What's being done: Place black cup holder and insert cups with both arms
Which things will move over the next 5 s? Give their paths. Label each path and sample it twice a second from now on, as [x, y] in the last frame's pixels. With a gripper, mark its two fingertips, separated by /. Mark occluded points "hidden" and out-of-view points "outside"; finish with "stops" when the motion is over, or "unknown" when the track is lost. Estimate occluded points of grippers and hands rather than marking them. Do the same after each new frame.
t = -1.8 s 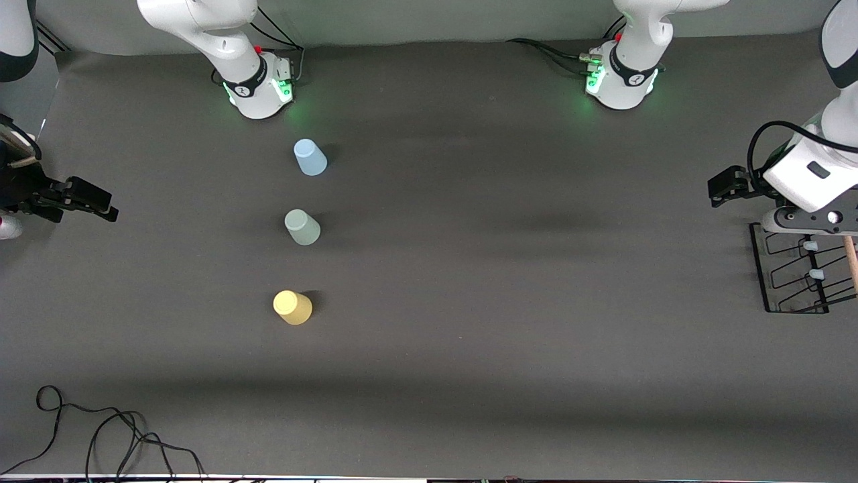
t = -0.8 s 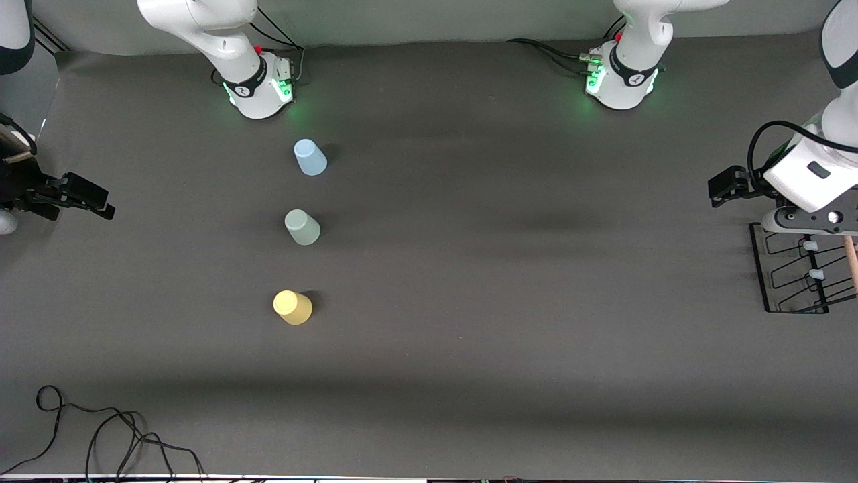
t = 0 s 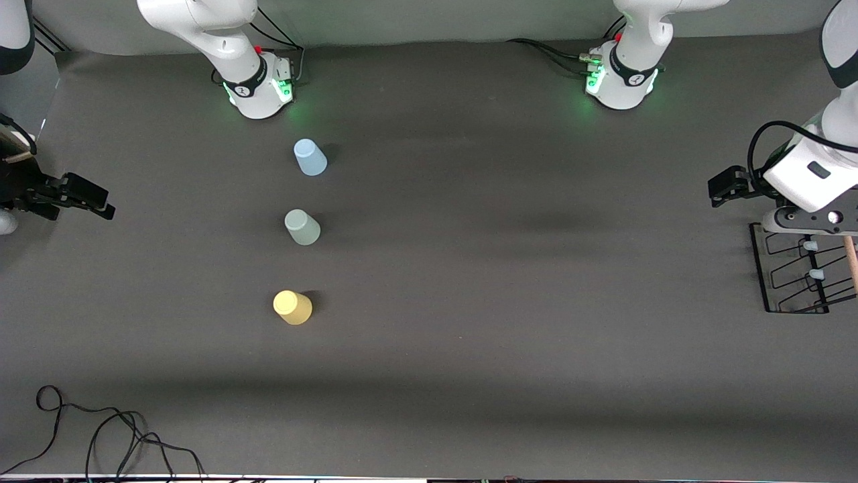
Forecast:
robot's left gripper: [716, 202]/[775, 204] [716, 202]/[776, 204] [725, 203]/[785, 204] [813, 192]/outside outside outside [841, 257]/outside [828, 261]/outside [833, 260]/outside [829, 263]/outside [843, 260]/[850, 261]

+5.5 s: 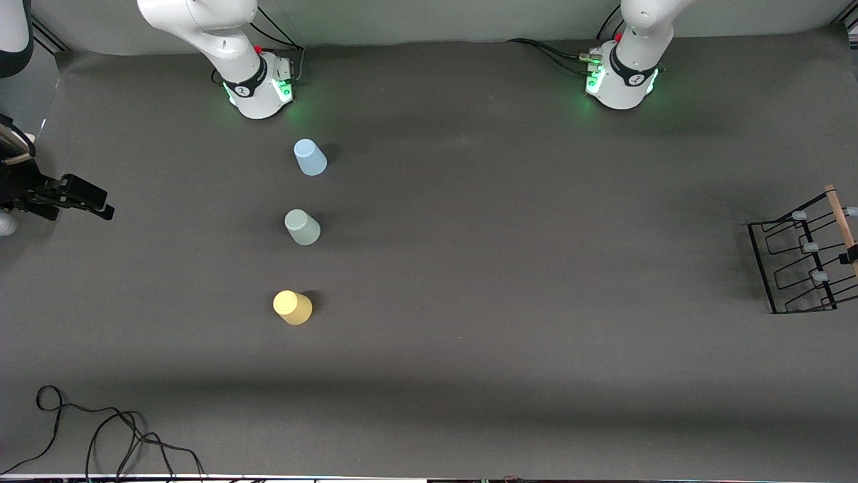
black wire cup holder with wooden handle: [807, 256] [753, 266] [691, 278] [620, 278] [554, 271] [517, 262] [491, 254] [464, 245] [454, 241] stops
robot's left gripper: [843, 260]/[851, 260] [820, 271]/[828, 271] [729, 288]/[736, 289] [638, 288]/[645, 288] [563, 274]/[571, 273] [495, 265]/[501, 263] [469, 251]/[476, 250] [449, 236]/[458, 235] [451, 249]/[491, 245] [488, 236]/[533, 228] [642, 200]/[696, 193]
robot's right gripper: [59, 215]/[110, 215] [59, 215]/[110, 215] [59, 215]/[110, 215] [59, 215]/[110, 215] [59, 215]/[110, 215] [60, 215]/[111, 215] [62, 214]/[113, 214] [123, 197]/[172, 198] [170, 169]/[217, 168] [208, 154]/[253, 154] [232, 178]/[272, 178]

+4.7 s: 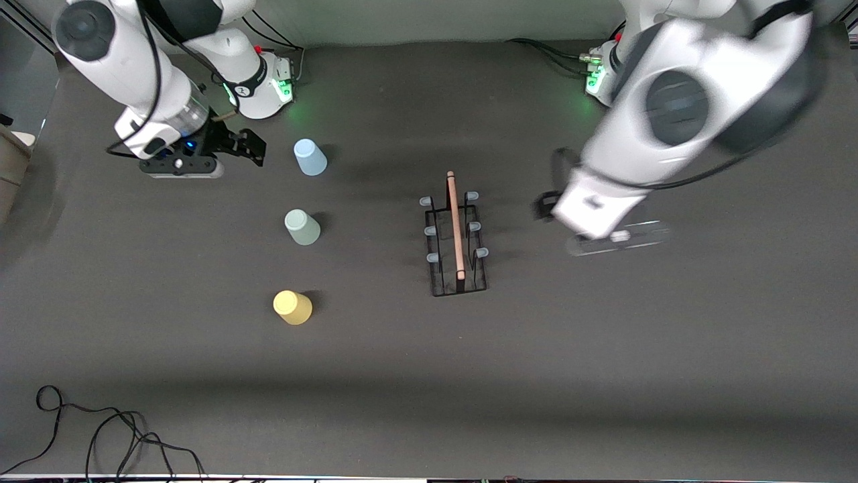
pale green cup: [302, 227] [302, 227] [302, 227] [302, 227] [302, 227] [300, 228] [303, 222] [348, 210] [407, 200] [424, 201] [424, 207]
robot's left gripper: [543, 218]/[593, 209] [703, 200]/[758, 196] [705, 197]/[759, 193] [704, 195]/[759, 191] [709, 192]/[764, 187] [711, 183]/[766, 179] stops
robot's right gripper: [216, 161]/[259, 161] [244, 192]/[281, 193] [268, 218]/[302, 220] [277, 223]/[310, 224] [282, 222]/[310, 223] [284, 223]/[307, 224] [268, 214]/[295, 216] [334, 198]/[362, 200] [397, 182]/[425, 187] [409, 189]/[436, 194] [410, 193]/[436, 199]

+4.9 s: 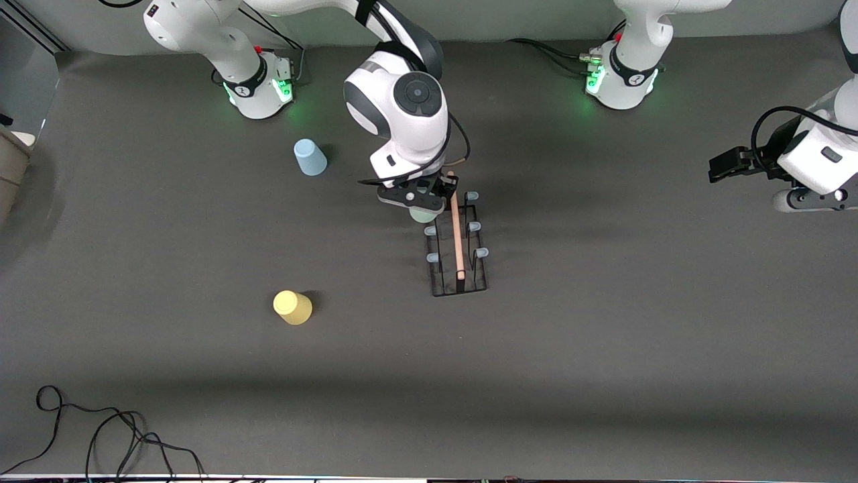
yellow cup: [292, 307] [292, 307] [292, 307] [292, 307] [292, 307] [292, 307] [292, 307] [292, 307] [293, 301] [295, 291] [325, 276]
robot's right gripper: [410, 193]/[436, 199] [408, 193]/[441, 202] [400, 183]/[440, 193] [302, 225]/[347, 234] [232, 273]/[274, 277] [246, 281]/[283, 279] [254, 296]/[291, 292] [263, 308]/[300, 305] [274, 306]/[298, 304] [274, 296]/[300, 292] [302, 274]/[331, 273]

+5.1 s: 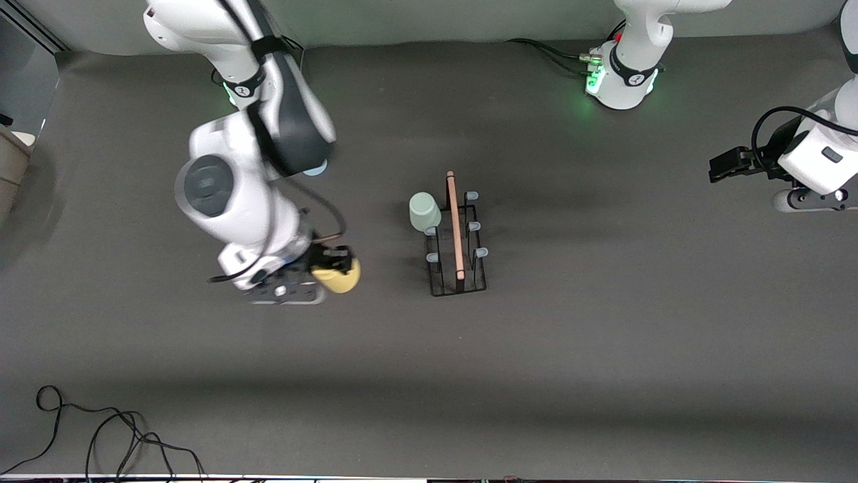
yellow cup: [337, 272] [398, 263] [421, 260] [425, 260] [430, 261] stops
robot's right gripper: [316, 270]/[345, 270] [381, 255]/[410, 260] [412, 242]/[439, 249] [410, 248]/[437, 256] [413, 256]/[439, 264] [407, 255]/[447, 265] [373, 227]/[418, 238] [246, 207]/[297, 212] [117, 207]/[171, 206] [50, 208]/[104, 208] [45, 202]/[98, 202]

